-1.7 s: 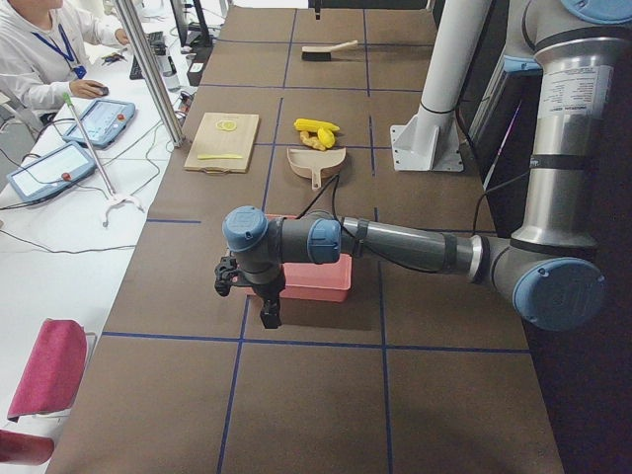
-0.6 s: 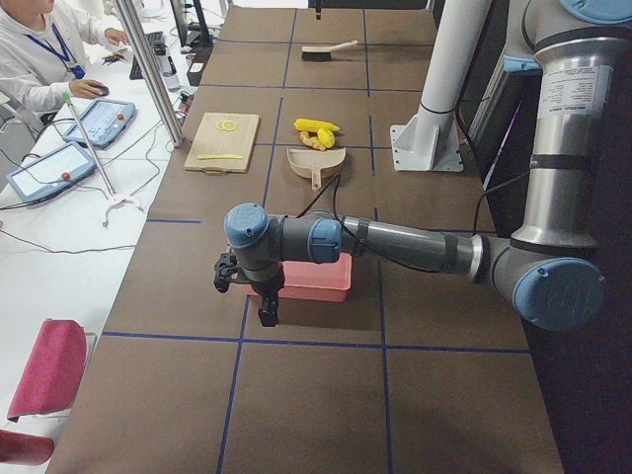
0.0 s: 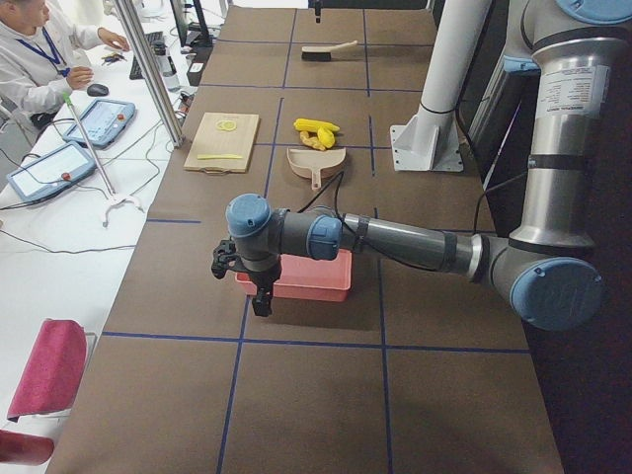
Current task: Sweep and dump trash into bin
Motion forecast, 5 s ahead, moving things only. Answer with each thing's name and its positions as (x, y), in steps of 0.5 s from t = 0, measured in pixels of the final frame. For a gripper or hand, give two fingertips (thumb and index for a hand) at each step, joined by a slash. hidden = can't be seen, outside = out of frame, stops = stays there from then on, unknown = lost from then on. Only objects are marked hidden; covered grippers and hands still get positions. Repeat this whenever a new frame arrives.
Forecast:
hand brush with black bristles: (325, 51) (325, 51) (325, 51) (325, 51) (325, 51) (325, 51) (324, 52) (321, 57) (318, 61) (317, 66) (316, 70)
hand on the left: (89, 70)/(93, 74) (91, 71)/(95, 75) (87, 66)/(92, 70) (72, 52)/(77, 56) (61, 46)/(67, 49) (58, 52)/(64, 55) (57, 50)/(63, 53) stops
hand on the right: (117, 46)/(128, 48) (114, 47)/(123, 48) (104, 46)/(111, 46) (80, 43)/(87, 43) (62, 43)/(69, 44) (56, 47)/(62, 49) stops
robot's left gripper: (269, 312)/(277, 280) (265, 276)/(279, 249) (269, 213)/(287, 194) (274, 191)/(293, 174) (277, 182)/(297, 167) (274, 180)/(295, 166) (277, 177)/(297, 164) (284, 172)/(306, 161) (289, 171)/(314, 167) (296, 174)/(320, 174) (307, 176)/(331, 176)
robot's right gripper: (319, 23)/(319, 15) (328, 35)/(329, 27) (340, 45)/(341, 37) (346, 48)/(347, 39) (347, 54)/(348, 45) (347, 54)/(348, 47) (348, 51)/(348, 49) (346, 53)/(346, 50) (345, 60)/(344, 58) (344, 63)/(343, 61) (344, 67)/(343, 65)

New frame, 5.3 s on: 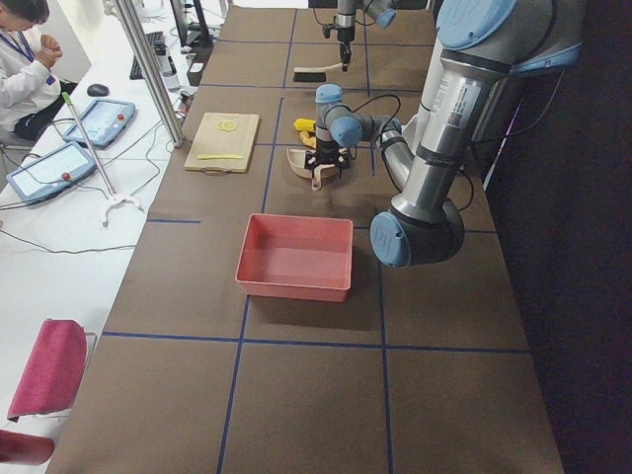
beige dustpan: (316, 164) (316, 164) (316, 164) (316, 164) (315, 164) (315, 164) (314, 164) (313, 162) (310, 159) (307, 154) (307, 152)
hand brush with black bristles: (316, 73) (317, 76) (319, 79) (321, 84) (324, 91) (326, 98) (326, 105) (328, 112) (329, 118) stops
robot's left gripper: (314, 177)/(338, 177) (312, 176)/(336, 178) (307, 175)/(331, 177) (305, 179)/(328, 181) (309, 182)/(323, 184) (309, 183)/(318, 184) (309, 183)/(317, 184) (308, 181)/(316, 182) (305, 177)/(313, 178) (304, 172)/(312, 173) (305, 169)/(313, 169)
robot's right gripper: (345, 70)/(344, 68) (346, 75)/(345, 72) (347, 77)/(346, 75) (350, 82)/(349, 80) (355, 88)/(354, 86) (357, 96)/(355, 94) (358, 101)/(357, 98) (359, 107)/(358, 105) (360, 116)/(359, 113) (360, 122)/(359, 119) (359, 127)/(358, 124)

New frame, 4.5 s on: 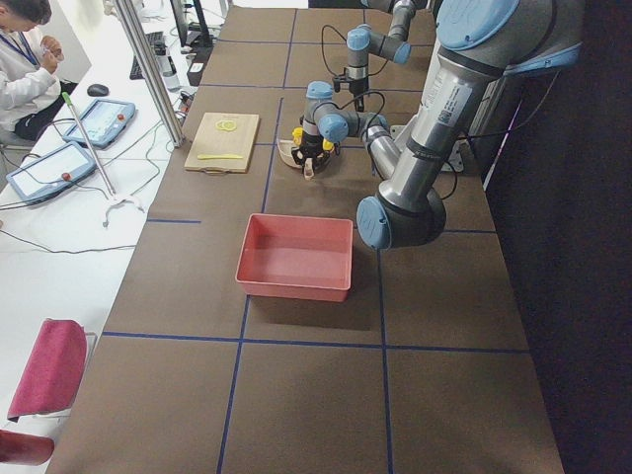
beige dustpan: (307, 154) (307, 152) (307, 151) (305, 148) (296, 142) (287, 136) (263, 133) (262, 165) (265, 202) (267, 234) (270, 258)
hand brush with black bristles: (329, 121) (327, 121) (325, 121) (323, 118) (319, 103) (315, 87) (310, 76) (308, 72) (306, 68) stops
yellow toy corn cob: (314, 136) (313, 137) (313, 138) (310, 138) (302, 132) (293, 126) (268, 121) (265, 152) (266, 188) (272, 216) (285, 229)
tan toy ginger root: (308, 147) (308, 148) (307, 149) (307, 150) hidden hidden (257, 133) (256, 166) (256, 203) (263, 234) (284, 254)
robot's left gripper: (304, 173)/(312, 173) (305, 169)/(313, 170) (305, 168)/(313, 168) (304, 168)/(313, 169) (304, 168)/(312, 168) (293, 160)/(302, 160) (274, 156)/(283, 155) (268, 177)/(277, 174) (269, 228)/(280, 226) (263, 270)/(275, 271) (252, 286)/(265, 291)
robot's right gripper: (360, 121)/(359, 118) (359, 127)/(358, 124) (357, 126)/(356, 123) (354, 124)/(354, 121) (353, 109)/(352, 107) (347, 89)/(347, 86) (340, 77)/(341, 74) (337, 73)/(337, 70) stops

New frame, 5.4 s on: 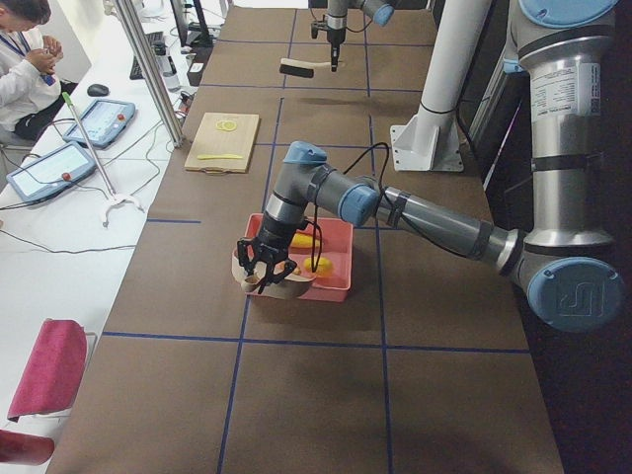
beige dustpan: (272, 279) (272, 243) (276, 207) (290, 173) (302, 162) (312, 163) (321, 164) stops
hand brush with black bristles: (305, 68) (304, 69) (303, 70) (302, 71) (302, 72) (302, 73) (301, 72) (299, 68) (306, 59) (313, 52) (320, 47)
hand on the left: (48, 50)/(55, 56) (49, 51)/(56, 56) (50, 52)/(56, 56) (50, 53)/(57, 57) (52, 56)/(59, 61) (54, 61)/(61, 66) (56, 64)/(63, 70) (56, 63)/(62, 69) (54, 61)/(60, 66) stops
hand on the right: (52, 48)/(59, 54) (52, 49)/(59, 55) (53, 50)/(59, 56) (53, 51)/(60, 56) (55, 55)/(62, 60) (57, 60)/(64, 66) (59, 65)/(66, 71) (60, 65)/(68, 71) (58, 63)/(65, 68) (57, 60)/(63, 66) (56, 57)/(62, 63)
robot's left gripper: (247, 287)/(259, 293) (254, 278)/(265, 284) (264, 228)/(276, 230) (285, 190)/(294, 191) (307, 175)/(316, 176) (315, 175)/(325, 176) (313, 172)/(325, 174) (291, 160)/(316, 163) (266, 191)/(294, 187) (258, 237)/(285, 224) (252, 258)/(278, 242)
robot's right gripper: (334, 71)/(334, 67) (334, 71)/(334, 68) (333, 72)/(333, 69) (334, 74)/(334, 71) (333, 75)/(333, 72) (332, 76)/(332, 73) (332, 76)/(332, 73) (330, 73)/(331, 70) (334, 60)/(334, 57) (342, 51)/(342, 48) (346, 45)/(347, 43)

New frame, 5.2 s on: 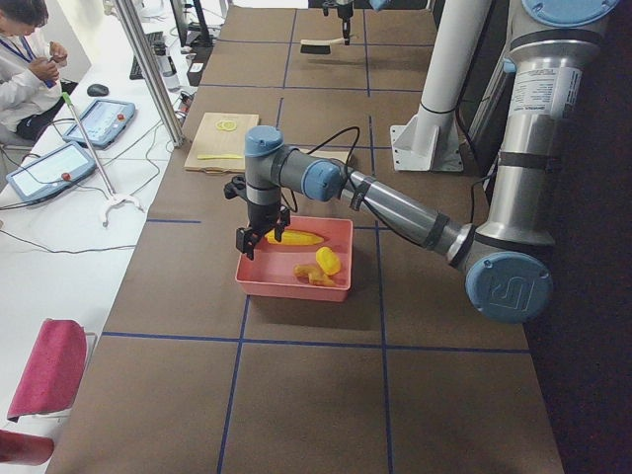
robot's left gripper: (251, 259)/(277, 242) (251, 259)/(276, 242) (250, 259)/(276, 243) (250, 259)/(276, 243) (249, 264)/(275, 246) (251, 304)/(271, 277) (253, 330)/(264, 296) (272, 323)/(281, 289) (280, 328)/(288, 293) (285, 332)/(292, 297) (286, 333)/(293, 299)
robot's right gripper: (348, 45)/(348, 42) (352, 48)/(353, 45) (355, 51)/(354, 48) (355, 52)/(354, 48) (345, 39)/(346, 32) (337, 20)/(339, 12) (332, 3)/outside (320, 3)/outside stops

